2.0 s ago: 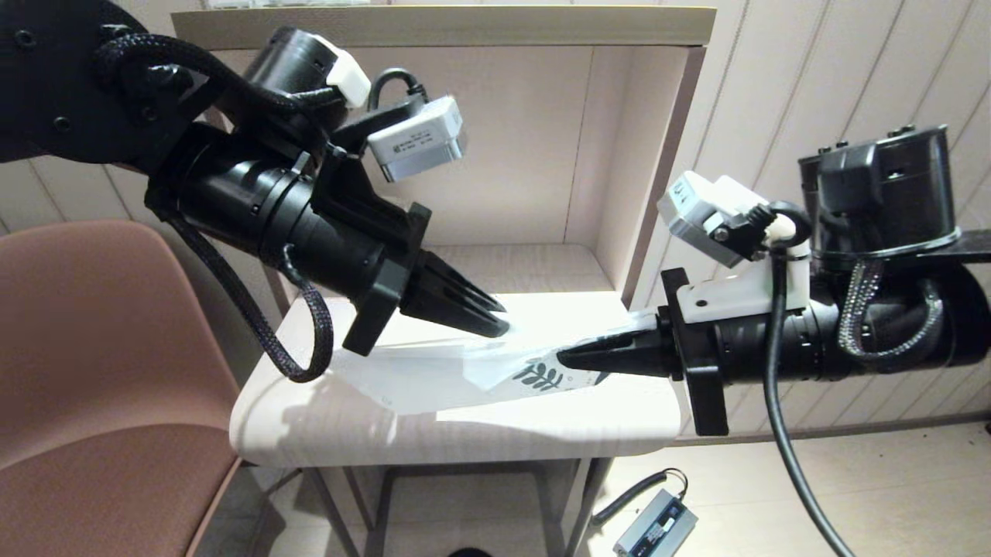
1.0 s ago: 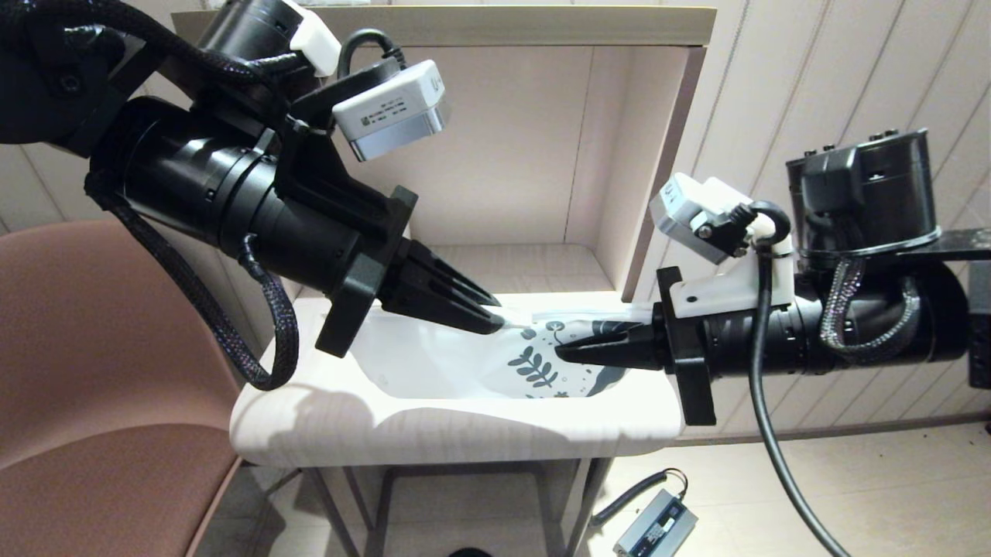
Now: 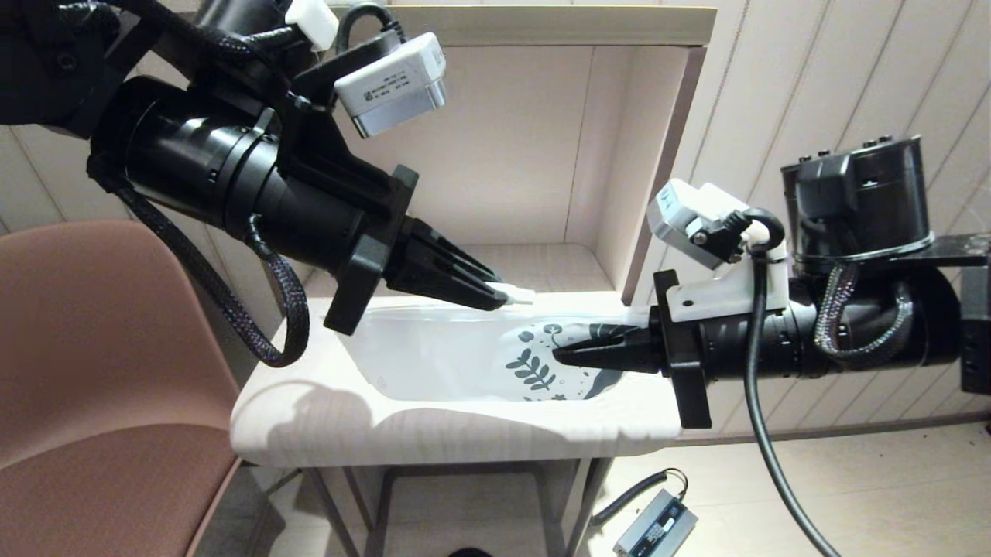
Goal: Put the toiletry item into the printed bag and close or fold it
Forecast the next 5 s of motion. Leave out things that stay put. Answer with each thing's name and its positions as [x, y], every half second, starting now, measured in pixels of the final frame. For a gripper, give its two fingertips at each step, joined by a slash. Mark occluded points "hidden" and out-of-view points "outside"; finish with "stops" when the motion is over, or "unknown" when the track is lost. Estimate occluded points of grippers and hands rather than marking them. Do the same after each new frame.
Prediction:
white zip bag with leaf print: [483, 350] [484, 356] [481, 353] [478, 350] [478, 348] [480, 346] [482, 349] [487, 338] [494, 332] [504, 323] [488, 294]
robot's left gripper: [502, 291]/[502, 296] [502, 308]/[502, 313] [499, 323]/[500, 328] [496, 339]/[497, 344] [498, 332]/[499, 352] [501, 298]/[504, 373] [481, 253]/[478, 341] [433, 253]/[433, 255] [333, 297]/[332, 299] [258, 280]/[253, 303] [291, 271]/[282, 337]
robot's right gripper: [557, 356]/[557, 352] [556, 358]/[557, 355] [553, 351]/[554, 348] [545, 344]/[546, 341] [544, 348]/[544, 345] [547, 353]/[548, 350] [551, 353]/[552, 350] [564, 340]/[565, 337] [574, 332]/[574, 329] [580, 327]/[581, 324] [577, 307]/[578, 304]

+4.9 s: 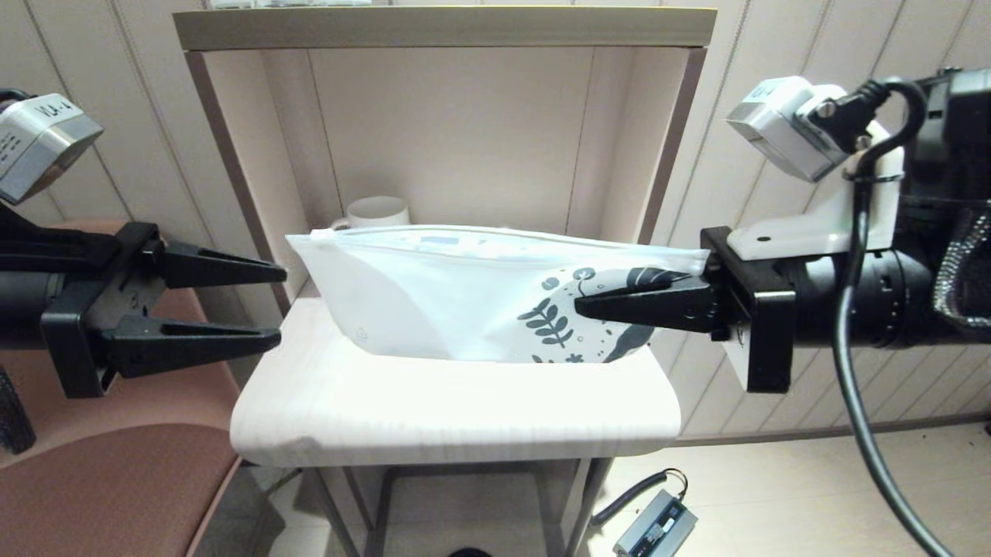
white zip bag with leaf print: [489, 294] [476, 297] [465, 299] [463, 303] [463, 302] [463, 302] [465, 311] [469, 315] [475, 322] [480, 335] [485, 348]
robot's left gripper: [285, 273]/[277, 334] [335, 247]/[323, 328] [385, 263]/[373, 356] [390, 266]/[380, 358] [391, 267]/[382, 354] [389, 290]/[388, 305] [391, 313]/[391, 315] [396, 314]/[396, 317] [402, 314]/[402, 316] [406, 318]/[406, 320] [433, 331]/[433, 333]
robot's right gripper: [578, 307]/[578, 304] [568, 315]/[569, 313] [557, 310]/[558, 307] [553, 313]/[554, 311] [552, 312]/[553, 309] [553, 311]/[553, 309] [556, 309]/[557, 307] [559, 311]/[560, 309] [562, 324]/[562, 321] [563, 311]/[579, 272] [565, 267]/[587, 208]

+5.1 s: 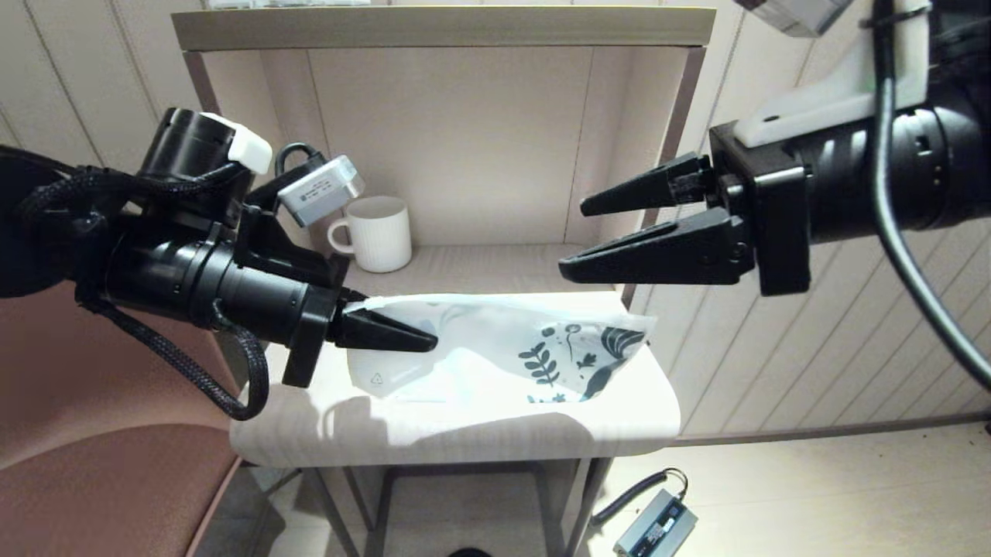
white zip bag with leaf print: [486, 350] [496, 363] [500, 359] [507, 360] [508, 361] [508, 363] [509, 366] [509, 368] [508, 371] [507, 375] [505, 379]
robot's left gripper: [434, 336]/[434, 338] [443, 348]/[443, 350] [454, 344]/[454, 345] [458, 345]/[459, 347] [458, 347]/[459, 348] [459, 348]/[459, 349] [459, 351]/[460, 352] [460, 353]/[461, 354] stops
robot's right gripper: [559, 269]/[583, 206] [460, 266]/[492, 217] [433, 280]/[435, 277] [415, 301]/[417, 298] [399, 304]/[401, 301] [388, 326]/[411, 290] [371, 353]/[418, 279] [372, 347]/[414, 281] [394, 316]/[397, 311] [398, 317]/[401, 312] [420, 322]/[423, 317]

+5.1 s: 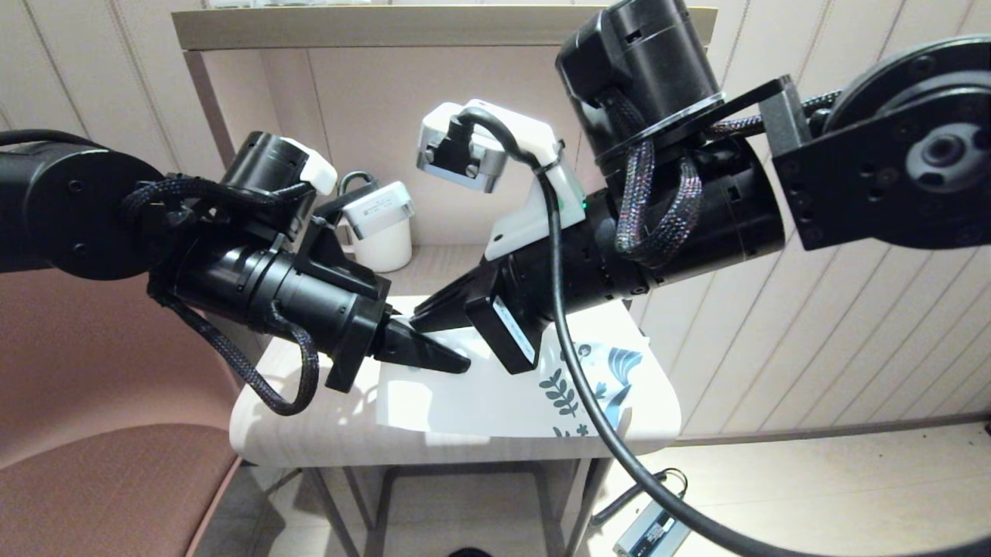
robot's right gripper: [422, 322]/[425, 317] [451, 330]/[454, 325] [496, 330]/[498, 325] [549, 346]/[550, 342] [608, 354]/[609, 350] [658, 373]/[659, 369] [686, 379]/[687, 375] [680, 375]/[681, 371] [670, 366]/[671, 362] [648, 348]/[649, 345] [621, 324]/[623, 321]

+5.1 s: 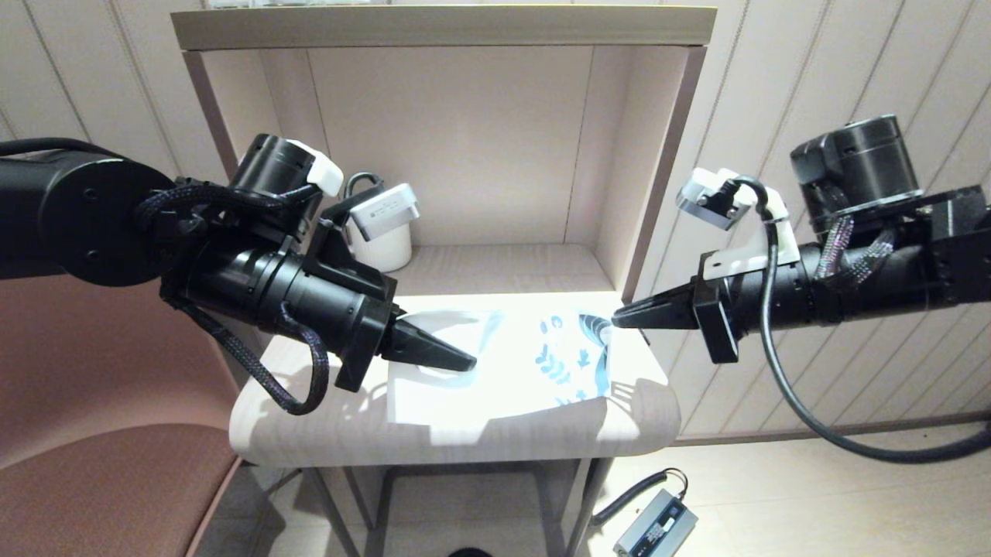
white zip bag with leaf print: [497, 362] [490, 353] [492, 360] [491, 358] [494, 362] [494, 362] [502, 370] [486, 329] [462, 254] [459, 293] [444, 340]
robot's left gripper: [474, 360]/[474, 362] [470, 354]/[471, 355] [470, 357]/[470, 358] [472, 359]/[472, 361] [473, 361]/[473, 362] [472, 362]/[473, 363] [473, 362]/[473, 363] [455, 325]/[456, 326] [437, 250]/[438, 250] [436, 265]/[446, 268] [424, 245]/[446, 246]
robot's right gripper: [617, 321]/[619, 318] [597, 309]/[599, 307] [589, 311]/[590, 309] [590, 296]/[590, 295] [590, 308]/[591, 306] [589, 307]/[590, 305] [581, 313]/[598, 287] [604, 294]/[626, 256] [640, 300]/[641, 298] [643, 310]/[643, 308] [645, 320]/[646, 318]

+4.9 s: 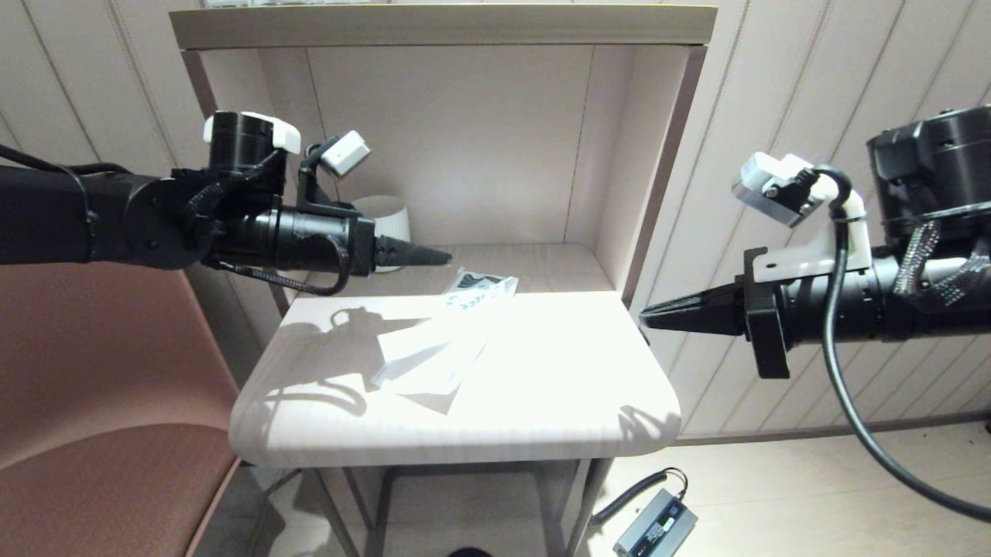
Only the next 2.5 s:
robot's left gripper: [428, 252]/[449, 255] [414, 261]/[429, 265] [166, 386]/[166, 389] outside outside outside
robot's right gripper: [644, 320]/[645, 318] [667, 325]/[667, 323] [870, 356]/[871, 353] outside outside outside

